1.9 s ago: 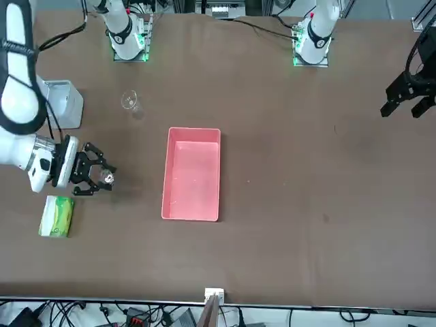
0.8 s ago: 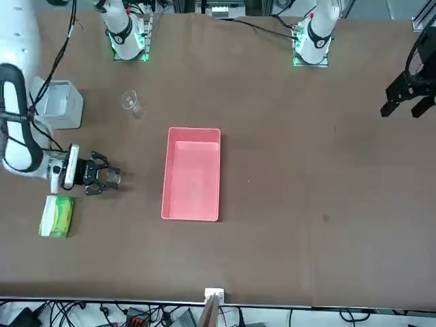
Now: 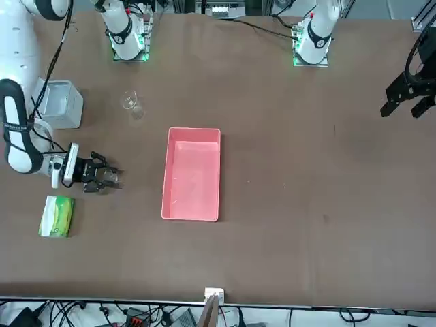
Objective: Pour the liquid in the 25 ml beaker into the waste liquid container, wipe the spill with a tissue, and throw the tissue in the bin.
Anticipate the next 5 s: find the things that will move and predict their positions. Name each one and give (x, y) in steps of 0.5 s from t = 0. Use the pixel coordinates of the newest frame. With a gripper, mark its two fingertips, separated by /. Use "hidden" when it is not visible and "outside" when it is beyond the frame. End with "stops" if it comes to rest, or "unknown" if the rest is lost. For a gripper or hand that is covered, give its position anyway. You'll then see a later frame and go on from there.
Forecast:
left gripper: (118, 170)/(115, 185) (122, 170)/(120, 185) (122, 168)/(119, 186) (121, 167)/(118, 188) (120, 166)/(116, 188) (110, 165)/(106, 186) (89, 159)/(83, 182) (69, 152)/(60, 176) (59, 150)/(47, 173) (57, 160)/(42, 177) (54, 170)/(36, 181)

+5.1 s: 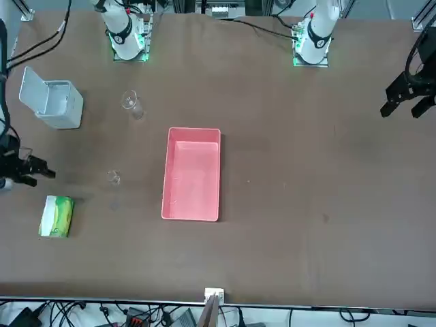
white tissue: (48, 215) (48, 215) (48, 215) (48, 215) (48, 215) (48, 215) (48, 215) (48, 215) (47, 215) (46, 207) (44, 193)
left gripper: (55, 174)/(37, 183) (54, 193)/(35, 198) (55, 200)/(37, 204) (54, 203)/(40, 207) (52, 205)/(42, 208) (52, 206)/(44, 209) (53, 207)/(46, 209) (52, 207)/(48, 210) (50, 206)/(49, 208) (49, 196)/(47, 198) (45, 179)/(44, 182)

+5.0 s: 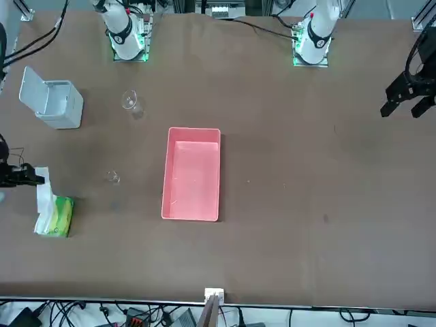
white tissue: (44, 193) (60, 185) (95, 191) (121, 204) (141, 211) (150, 209) (154, 208) (154, 205) (157, 198) (159, 195) (159, 195)
left gripper: (45, 179)/(44, 182) (61, 175)/(60, 178) (96, 180)/(94, 183) (122, 194)/(120, 197) (143, 200)/(141, 203) (150, 199)/(148, 202) (153, 198)/(151, 201) (154, 195)/(152, 198) (159, 189)/(158, 191) (161, 185)/(160, 187) (160, 185)/(159, 187)

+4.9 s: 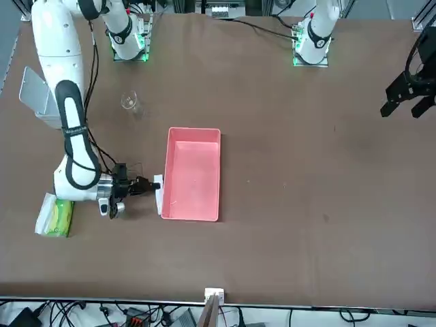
white tissue: (159, 195) (159, 195) (160, 195) (160, 195) (160, 195) (160, 195) (160, 195) (158, 194) (145, 191) (119, 181) (102, 165)
left gripper: (160, 185)/(159, 187) (161, 185)/(159, 187) (162, 185)/(160, 188) (163, 186)/(161, 189) (163, 187)/(162, 189) (163, 187)/(162, 189) (163, 186)/(162, 189) (159, 185)/(158, 188) (141, 180)/(139, 183) (117, 170)/(115, 173) (97, 153)/(96, 156)

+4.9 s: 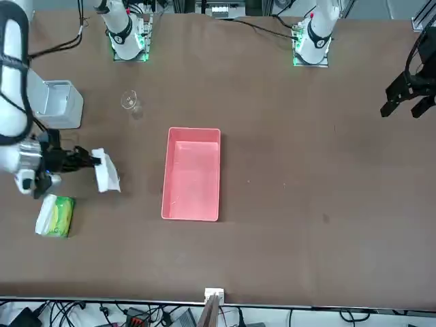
white tissue: (106, 172) (91, 143) (75, 115) (65, 95) (60, 84) (55, 80) (50, 79) (50, 87) (49, 97) stops
left gripper: (101, 160)/(99, 163) (86, 133)/(84, 135) (71, 105)/(69, 108) (60, 85)/(58, 88) (54, 73)/(53, 76) (50, 69)/(48, 72) (46, 68)/(44, 71) (43, 68)/(39, 71) (42, 70)/(33, 74) (32, 80)/(15, 85) (34, 92)/(12, 97)

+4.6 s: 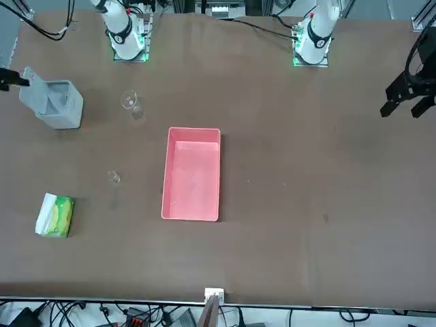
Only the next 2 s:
left gripper: (29, 82)/(10, 89) (35, 96)/(13, 99) (41, 109)/(15, 110) (41, 116)/(13, 116) (27, 108)/(0, 109)

